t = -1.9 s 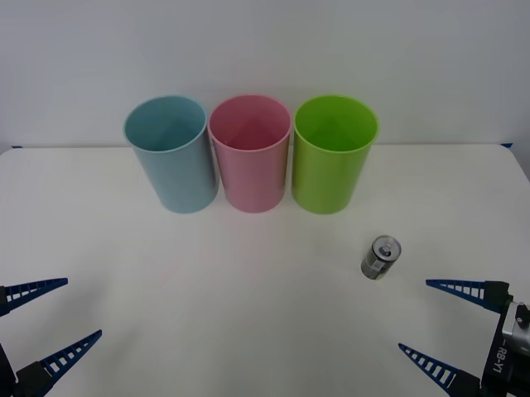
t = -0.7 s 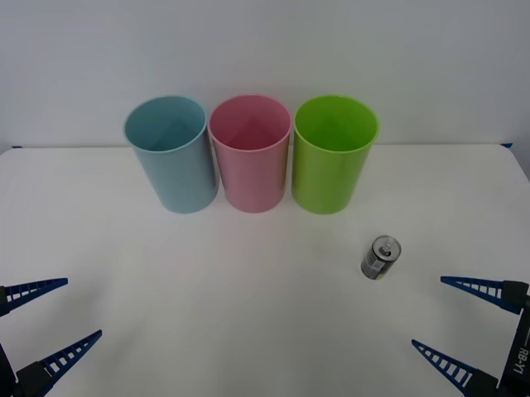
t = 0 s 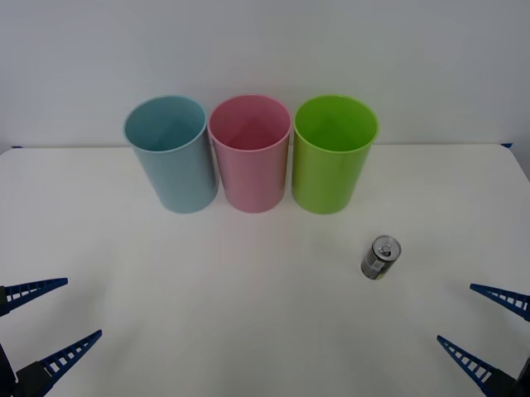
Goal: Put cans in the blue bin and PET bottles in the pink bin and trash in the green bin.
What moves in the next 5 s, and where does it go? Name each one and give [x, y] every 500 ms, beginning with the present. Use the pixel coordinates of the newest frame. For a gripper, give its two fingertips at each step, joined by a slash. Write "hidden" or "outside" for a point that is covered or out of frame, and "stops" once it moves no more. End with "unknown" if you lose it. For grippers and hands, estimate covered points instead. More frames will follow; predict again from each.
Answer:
robot's right gripper: [443, 338]/[473, 290] [427, 324]/[458, 283] [399, 307]/[434, 272] [391, 296]/[428, 266] [377, 285]/[415, 257] [365, 276]/[402, 250] [355, 264]/[393, 241] [351, 261]/[389, 239] [364, 252]/[372, 247] [361, 249]/[364, 247] [369, 240]/[372, 237]

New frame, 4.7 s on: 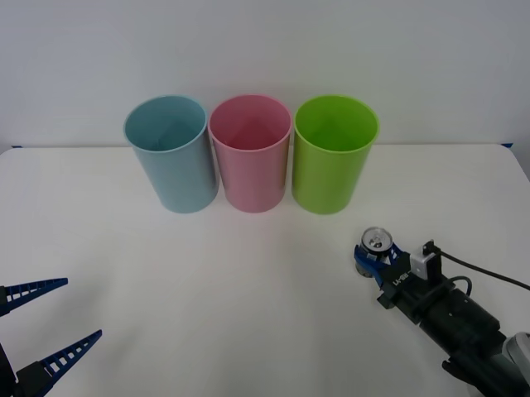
black and silver drink can: [373, 252] [394, 257] [384, 244] [333, 178] [265, 130] [205, 95] [164, 80] [158, 84] [152, 89] [155, 98] [157, 106]
robot's right gripper: [361, 242]/[364, 240] [379, 248]/[383, 244] [364, 235]/[367, 230] [313, 170]/[317, 165] [244, 116]/[248, 112] [188, 84]/[192, 81] [147, 69]/[151, 67] [132, 66]/[136, 63] [141, 77]/[145, 74] [145, 91]/[148, 89] [141, 94]/[153, 87]

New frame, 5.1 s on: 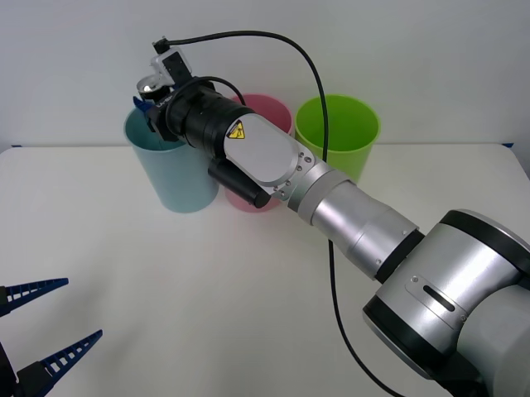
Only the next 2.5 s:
robot's right gripper: [136, 97]/[158, 82] [124, 104]/[169, 75] [116, 87]/[163, 57] [173, 97]/[217, 61] [270, 154]/[310, 112] [333, 234]/[370, 188]

